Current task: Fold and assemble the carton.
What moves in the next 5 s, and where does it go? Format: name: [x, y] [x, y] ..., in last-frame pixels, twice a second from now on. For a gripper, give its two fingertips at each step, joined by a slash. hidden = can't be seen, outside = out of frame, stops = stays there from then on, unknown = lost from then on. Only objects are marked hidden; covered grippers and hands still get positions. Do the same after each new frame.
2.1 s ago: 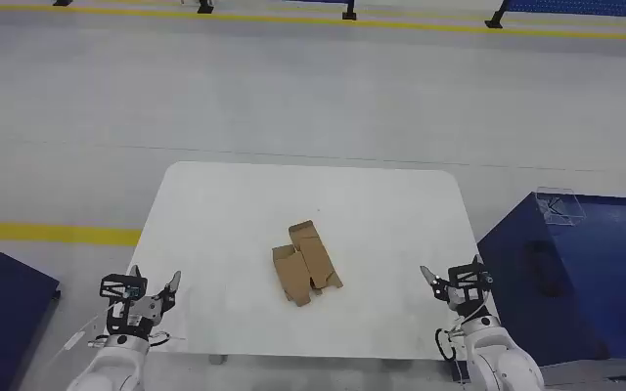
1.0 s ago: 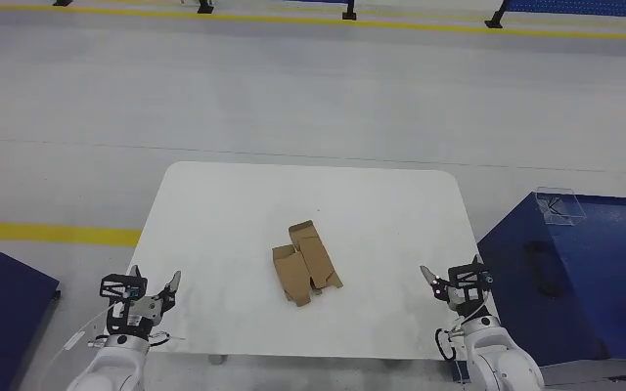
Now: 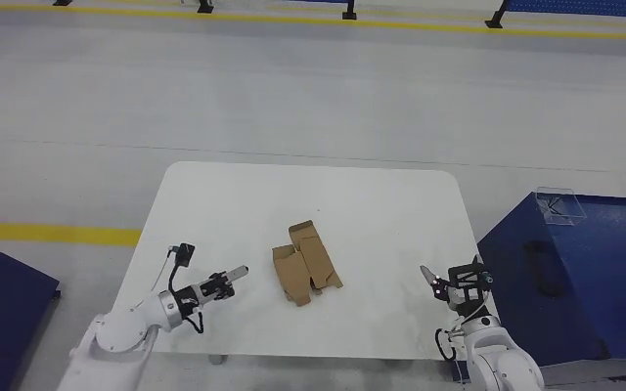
brown cardboard carton: [305, 264] [305, 264] [312, 262] [315, 264] [315, 269] [310, 275] [325, 279] [340, 284] [355, 288] [373, 283] [397, 270]
robot's left gripper: [234, 283]/[245, 268] [266, 279]/[285, 263] [286, 275]/[303, 265] [296, 269]/[297, 269] [288, 277]/[288, 277] [281, 286]/[281, 286] [281, 286]/[281, 286] [303, 287]/[303, 287] [323, 295]/[323, 294] [319, 298]/[321, 296] [242, 279]/[235, 268]
robot's right gripper: [418, 268]/[475, 257] [418, 268]/[475, 257] [418, 268]/[475, 257] [418, 268]/[475, 257] [418, 268]/[475, 257] [418, 268]/[475, 257] [419, 262]/[456, 253] [399, 276]/[392, 284] [385, 288]/[374, 295] [378, 294]/[378, 294] [412, 273]/[412, 273]

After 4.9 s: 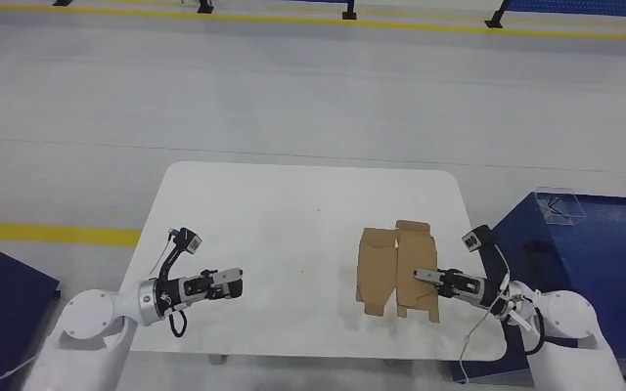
brown cardboard carton: [397, 270] [414, 251] [433, 222] [419, 219] [406, 215] [428, 195] [482, 168] [444, 204] [425, 229] [483, 213] [540, 197]
robot's right gripper: [411, 273]/[411, 273] [415, 263]/[415, 263] [466, 230]/[465, 229] [458, 227]/[457, 227] [443, 219]/[442, 221] [405, 232]/[405, 233] [497, 174]/[497, 175] [442, 236]/[441, 236] [434, 244]/[433, 244] [502, 202]/[501, 201] [507, 201]/[508, 200]

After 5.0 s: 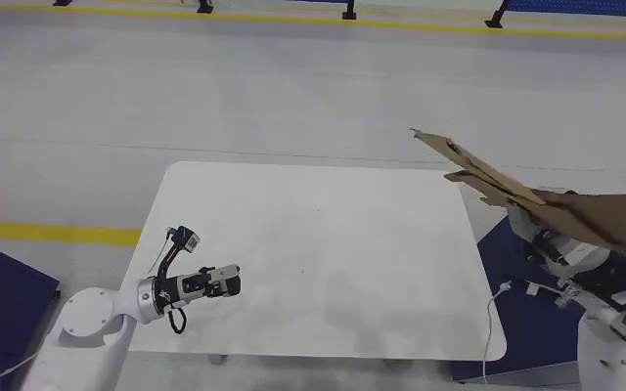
brown cardboard carton: [540, 197] [502, 246] [500, 213] [430, 214] [410, 231] [447, 195] [404, 225] [369, 248] [418, 196] [398, 220] [401, 228]
robot's right gripper: [507, 201]/[508, 200] [462, 253]/[463, 252] [521, 212]/[521, 210] [427, 231]/[426, 231] [428, 243]/[427, 243] [457, 211]/[456, 212] [409, 242]/[409, 243] [380, 251]/[380, 251] [441, 202]/[440, 203] [408, 230]/[408, 231] [409, 232]/[408, 232]

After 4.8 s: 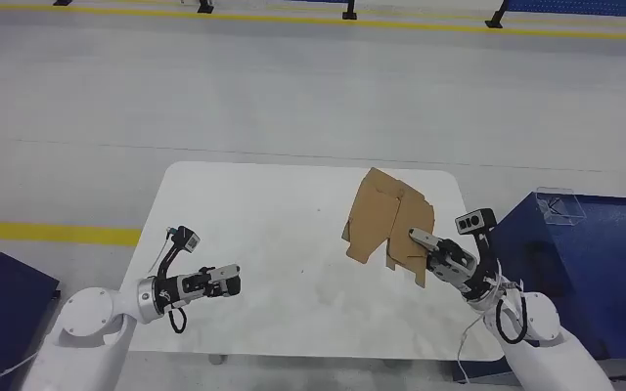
brown cardboard carton: [390, 224] [417, 234] [444, 244] [451, 255] [444, 251] [430, 209] [395, 230] [360, 250] [330, 268] [320, 276] [311, 284]
robot's left gripper: [242, 279]/[235, 268] [242, 279]/[235, 268] [242, 279]/[235, 268] [242, 279]/[235, 268] [242, 279]/[235, 268] [242, 279]/[235, 268] [242, 279]/[235, 268] [241, 281]/[239, 271] [260, 278]/[266, 271] [283, 279]/[287, 276] [289, 289]/[289, 289]
robot's right gripper: [408, 230]/[407, 230] [479, 214]/[478, 213] [477, 217]/[477, 216] [423, 274]/[423, 274] [473, 233]/[475, 232] [420, 225]/[420, 224] [409, 236]/[409, 236] [399, 243]/[398, 243] [337, 275]/[337, 275] [316, 279]/[315, 279] [351, 239]/[336, 268]

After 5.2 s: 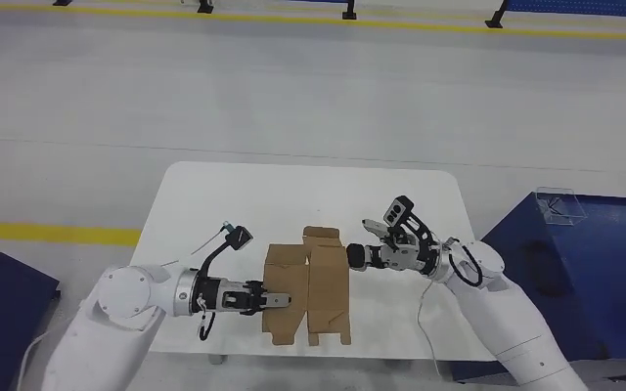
brown cardboard carton: [307, 287] [316, 275] [325, 263] [334, 250] [334, 254] [334, 258] [338, 253] [341, 254] [353, 239] [376, 222] [363, 231]
robot's left gripper: [292, 300]/[292, 300] [290, 306]/[290, 306] [271, 296]/[277, 302] [249, 247]/[271, 282] [276, 250]/[319, 303] [319, 276]/[355, 349] [327, 272]/[363, 342] [326, 270]/[362, 340] [291, 251]/[336, 314] [241, 229]/[309, 272] [282, 247]/[340, 277]
robot's right gripper: [366, 219]/[344, 256] [330, 247]/[330, 247] [344, 232]/[344, 232] [359, 219]/[359, 219] [349, 218]/[349, 218] [336, 228]/[336, 228] [335, 236]/[335, 236] [339, 232]/[339, 232] [365, 205]/[365, 205] [385, 184]/[384, 185] [361, 196]/[360, 196]

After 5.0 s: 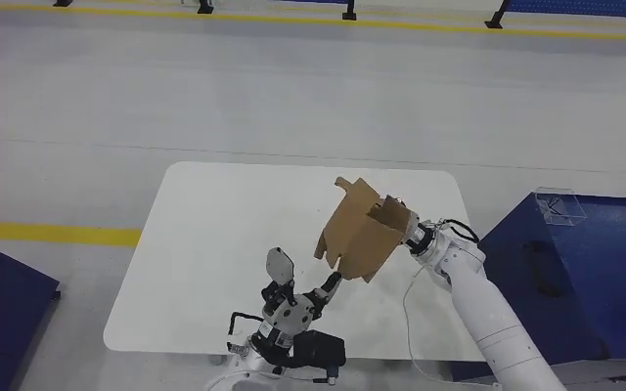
brown cardboard carton: [363, 231] [361, 230] [364, 226] [364, 227] [359, 234] [356, 239] [355, 241] [354, 245] [353, 243] [345, 237] [345, 237]
robot's left gripper: [282, 247]/[340, 277] [291, 238]/[341, 264] [281, 231]/[330, 256] [288, 237]/[340, 261] [289, 242]/[341, 265] [291, 242]/[343, 264] [298, 241]/[346, 262] [303, 239]/[348, 264] [324, 236]/[334, 242] [326, 238]/[327, 239] [326, 238]/[327, 239]
robot's right gripper: [361, 196]/[360, 196] [357, 196]/[357, 196] [355, 195]/[354, 195] [351, 198]/[351, 199] [352, 201]/[352, 201] [347, 207]/[347, 208] [340, 212]/[340, 213] [336, 215]/[336, 216] [337, 215]/[337, 216] [344, 202]/[328, 233] [356, 192]/[328, 251]

